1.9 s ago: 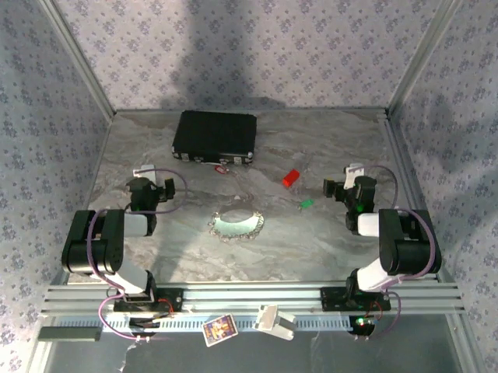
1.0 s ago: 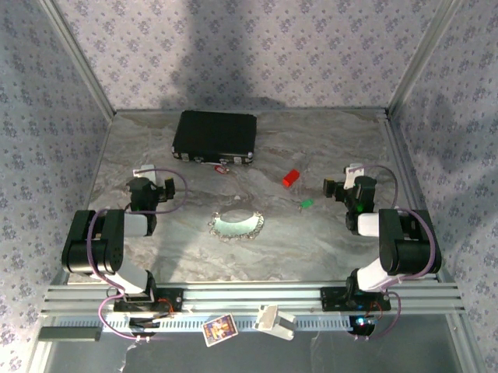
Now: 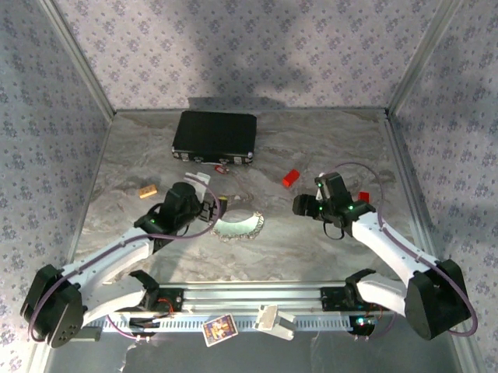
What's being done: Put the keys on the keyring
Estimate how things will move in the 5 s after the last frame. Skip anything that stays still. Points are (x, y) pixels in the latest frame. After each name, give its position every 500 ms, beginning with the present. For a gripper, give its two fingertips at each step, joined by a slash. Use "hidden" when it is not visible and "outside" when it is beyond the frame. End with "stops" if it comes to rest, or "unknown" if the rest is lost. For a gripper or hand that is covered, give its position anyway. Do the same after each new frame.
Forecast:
large metal keyring: (237, 223) (237, 223) (237, 223) (237, 223) (237, 223) (237, 223) (237, 218) (253, 214) stops
robot's left gripper: (200, 191)/(223, 199) (234, 200)/(243, 212) (256, 202)/(257, 211) (260, 206)/(261, 213) (261, 212)/(261, 214) (261, 212)/(261, 213) (262, 203)/(262, 203) (259, 200)/(259, 201) (255, 201)/(255, 202) (259, 203)/(259, 203) (261, 205)/(261, 205)
robot's right gripper: (297, 205)/(316, 209) (296, 206)/(314, 211) (305, 206)/(322, 211) (308, 212)/(325, 218) (310, 214)/(327, 220) (312, 212)/(329, 219) (313, 210)/(330, 215) (295, 188)/(311, 180) (267, 203)/(272, 191) (261, 208)/(264, 196) (261, 207)/(262, 206)

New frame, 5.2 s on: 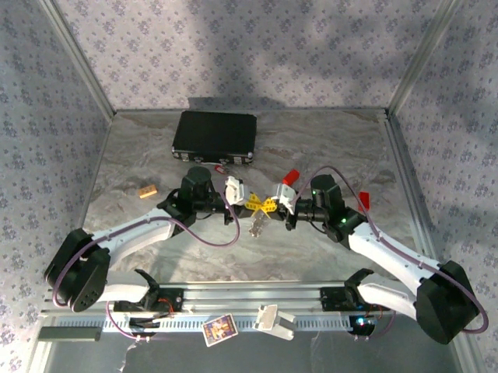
large metal keyring: (257, 214) (261, 218) (254, 217) (256, 218) (254, 217) (249, 212) (239, 198) (228, 207) (219, 214) stops
robot's left gripper: (261, 203)/(261, 207) (252, 203)/(253, 213) (253, 214)/(253, 220) (253, 212)/(254, 217) (254, 214)/(254, 214) (245, 199)/(245, 199) (236, 186)/(237, 186) (227, 199)/(227, 199) (220, 202)/(220, 202) (222, 204)/(222, 204) (224, 206)/(224, 206)
robot's right gripper: (262, 208)/(262, 208) (261, 210)/(261, 210) (258, 213)/(258, 213) (258, 213)/(258, 213) (257, 213)/(257, 213) (266, 209)/(269, 198) (240, 226)/(242, 217) (235, 208)/(239, 200) (228, 211)/(232, 203) (225, 210)/(229, 202) (222, 208)/(225, 202)

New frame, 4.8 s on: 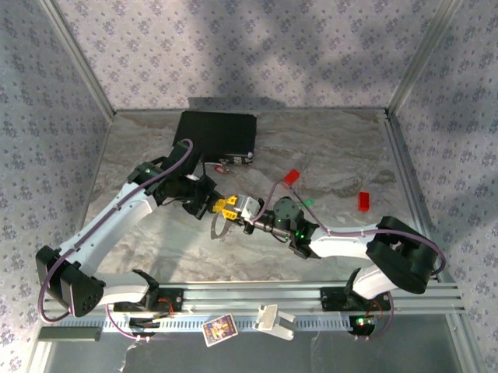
large metal keyring: (223, 217) (220, 217) (219, 215) (228, 218) (237, 226) (237, 230) (239, 225) (239, 224) (243, 221) stops
robot's left gripper: (223, 206)/(223, 206) (223, 206)/(223, 206) (214, 206)/(225, 187) (196, 180)/(210, 182) (217, 201)/(222, 215) (233, 216)/(234, 222) (235, 213)/(235, 219) (236, 215)/(236, 216) (241, 210)/(241, 210) (243, 213)/(243, 214) (241, 216)/(241, 216)
robot's right gripper: (223, 209)/(226, 202) (223, 207)/(224, 204) (224, 205)/(224, 205) (230, 205)/(230, 205) (240, 212)/(240, 212) (241, 217)/(241, 217) (240, 216)/(240, 216) (240, 217)/(240, 215) (250, 216)/(252, 206) (248, 217)/(250, 209) (246, 217)/(248, 209)

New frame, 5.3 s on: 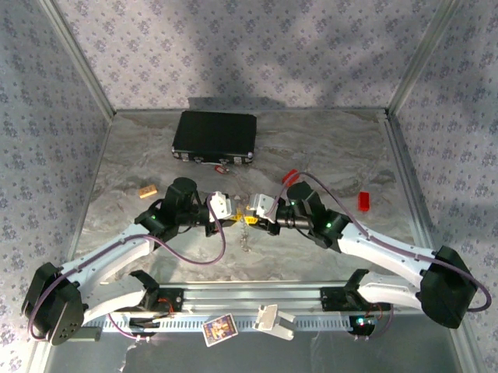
robot's left gripper: (241, 216)/(241, 216) (242, 217)/(242, 217) (242, 215)/(242, 217) (243, 216)/(243, 216) (241, 206)/(241, 206) stops
robot's right gripper: (246, 217)/(247, 209) (245, 215)/(245, 215) (244, 216)/(244, 216) (255, 209)/(260, 198) (310, 203)/(320, 204) (304, 204)/(313, 207) (301, 204)/(307, 208) (299, 203)/(303, 206) (296, 205)/(302, 207) stops

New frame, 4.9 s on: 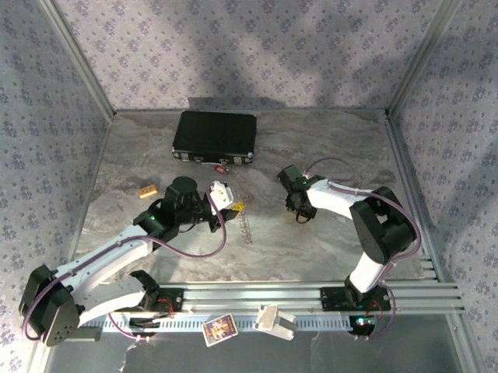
robot's right gripper: (297, 207)/(304, 210) (302, 208)/(302, 208) (305, 209)/(308, 210) (301, 203)/(311, 204) (298, 205)/(306, 204) (303, 206)/(308, 205) (304, 203)/(308, 202) (303, 204)/(308, 203) (309, 203)/(310, 202) (302, 203)/(302, 203) (281, 215)/(281, 215)

